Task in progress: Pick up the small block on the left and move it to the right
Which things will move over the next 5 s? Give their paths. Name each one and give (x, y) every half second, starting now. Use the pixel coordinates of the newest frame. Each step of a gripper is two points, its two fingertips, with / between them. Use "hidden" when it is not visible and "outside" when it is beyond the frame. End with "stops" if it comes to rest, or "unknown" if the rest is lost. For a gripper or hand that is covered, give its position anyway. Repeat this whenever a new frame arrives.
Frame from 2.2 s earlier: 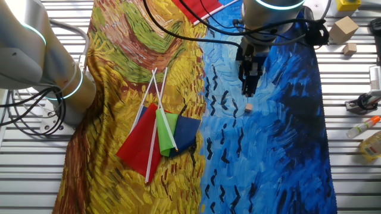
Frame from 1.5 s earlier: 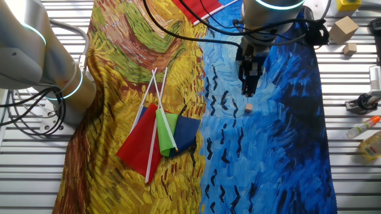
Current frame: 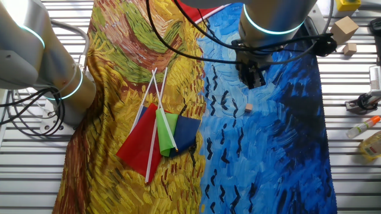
gripper: (242, 78)/(243, 80) (242, 79)/(242, 79) (242, 79)/(242, 79) (249, 78)/(249, 78) (262, 79)/(262, 79) (262, 80)/(262, 80) (260, 80)/(260, 80) (260, 75)/(265, 84) (263, 71)/(273, 88) stops

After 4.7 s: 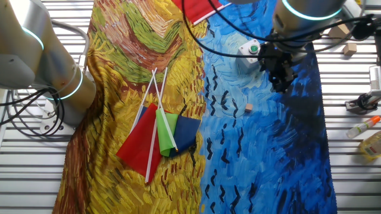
gripper: (263, 71)/(273, 88) (263, 71)/(273, 88) (263, 71)/(272, 88) (263, 71)/(272, 88) (263, 71)/(272, 89) (263, 71)/(272, 89) (263, 67)/(272, 91) (264, 69)/(272, 90) (264, 72)/(271, 90) (261, 83)/(267, 101) (254, 91)/(259, 108)

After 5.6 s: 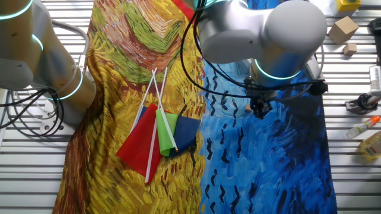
gripper: (249, 98)/(255, 114) (249, 100)/(254, 111) (248, 101)/(254, 111) (249, 100)/(253, 111) (249, 101)/(251, 112) (248, 102)/(251, 113) (245, 103)/(252, 112) (243, 104)/(252, 111) (243, 105)/(252, 110) stops

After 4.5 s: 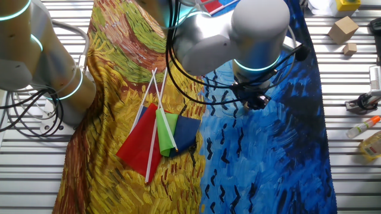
small wooden cube: (246, 105) (247, 104) (248, 98) (248, 86) (246, 70) stops
gripper: (246, 105)/(250, 108) (246, 104)/(250, 107) (246, 96)/(250, 100) (247, 81)/(250, 85) (246, 67)/(249, 72) (247, 67)/(249, 72) (247, 67)/(249, 72) (247, 68)/(249, 72) (247, 68)/(249, 72) (246, 68)/(249, 72) (247, 72)/(250, 76)

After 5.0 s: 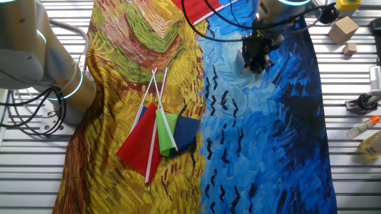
small wooden cube: (247, 70) (250, 83) (250, 83) (250, 83) (250, 83) (250, 83) (250, 83) (251, 77) (254, 64) (257, 51) (254, 35)
gripper: (246, 69)/(249, 73) (249, 81)/(252, 85) (250, 82)/(253, 85) (250, 82)/(253, 86) (250, 82)/(253, 86) (250, 81)/(252, 85) (250, 81)/(253, 85) (251, 81)/(253, 85) (254, 76)/(257, 81) (258, 52)/(260, 56) (253, 34)/(255, 39)

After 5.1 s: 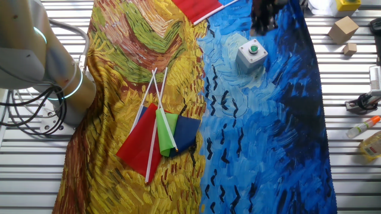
small wooden cube: (253, 32) (249, 23) (247, 27) (246, 34) (245, 39) (245, 40) (245, 40) (245, 40) (245, 35) (246, 26) (246, 20)
gripper: (253, 32)/(255, 36) (249, 23)/(250, 27) (248, 28)/(249, 32) (247, 34)/(248, 38) (245, 38)/(246, 42) (245, 38)/(246, 42) (245, 38)/(246, 42) (245, 38)/(246, 43) (245, 34)/(246, 39) (245, 22)/(247, 27) (243, 14)/(245, 17)

